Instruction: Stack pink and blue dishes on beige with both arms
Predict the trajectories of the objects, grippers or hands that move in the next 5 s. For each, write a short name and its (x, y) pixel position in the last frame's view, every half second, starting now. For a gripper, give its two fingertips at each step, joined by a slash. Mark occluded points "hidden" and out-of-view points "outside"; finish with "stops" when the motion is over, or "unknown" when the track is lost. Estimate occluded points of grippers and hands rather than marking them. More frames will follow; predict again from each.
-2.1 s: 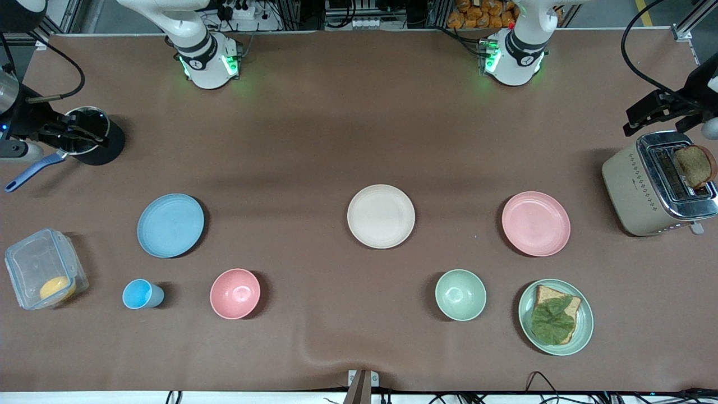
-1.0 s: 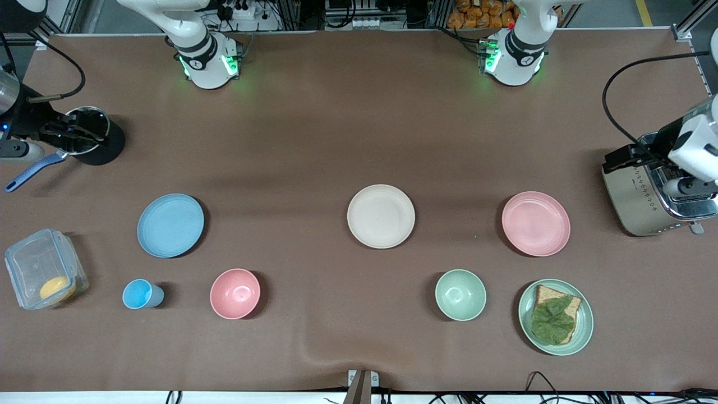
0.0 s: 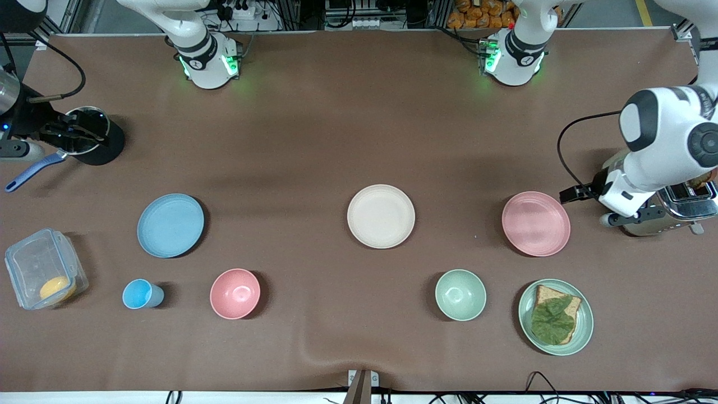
pink plate: (535, 223) (535, 223) (535, 223) (535, 223) (535, 224) (534, 228) (520, 231) (453, 214) (393, 199) (385, 208) (381, 214)
robot's left gripper: (563, 201)/(595, 196) (544, 217)/(572, 210) (548, 220)/(574, 212) (547, 221)/(571, 213) (550, 221)/(567, 215) (560, 221)/(563, 220) (559, 227)/(561, 227) (475, 209)/(477, 209) (423, 201)/(424, 201) (414, 207)/(415, 207) (408, 214)/(419, 214)

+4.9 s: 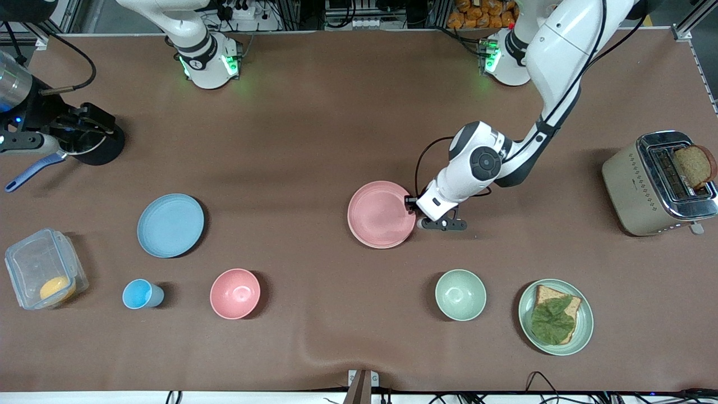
blue plate: (171, 224) (171, 224) (171, 224) (171, 224) (171, 224) (171, 224) (171, 224) (171, 224) (171, 224) (174, 221) (188, 211)
robot's left gripper: (409, 211)/(417, 212) (462, 240)/(492, 238) (581, 203)/(623, 198) (618, 169)/(663, 160) (598, 160)/(644, 153) (610, 154)/(656, 147) (611, 155)/(657, 147) stops
robot's right gripper: (71, 138)/(115, 136) (72, 138)/(116, 136) (72, 139)/(116, 137) (72, 139)/(116, 137) (89, 152)/(130, 151) (115, 183)/(148, 184) (131, 212)/(160, 213) (127, 216)/(155, 214) (133, 217)/(157, 215) (143, 219)/(148, 219) (137, 209)/(139, 208)

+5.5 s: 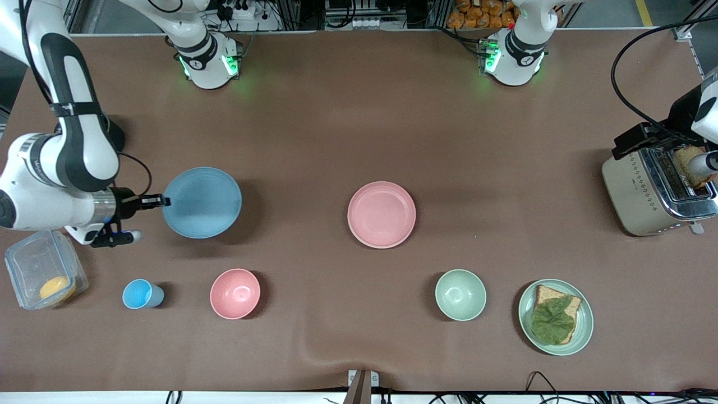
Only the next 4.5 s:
blue plate: (202, 202) (254, 201) (320, 202) (356, 204) (370, 205) (376, 209) (379, 213) stops
robot's right gripper: (167, 201)/(168, 201) (220, 196)/(221, 196) (286, 192)/(287, 192) (327, 191)/(329, 192) (339, 191)/(340, 192) (345, 196)/(346, 196) (347, 199)/(356, 201) (306, 203)/(334, 208) (211, 204)/(243, 203) (119, 187)/(156, 184)

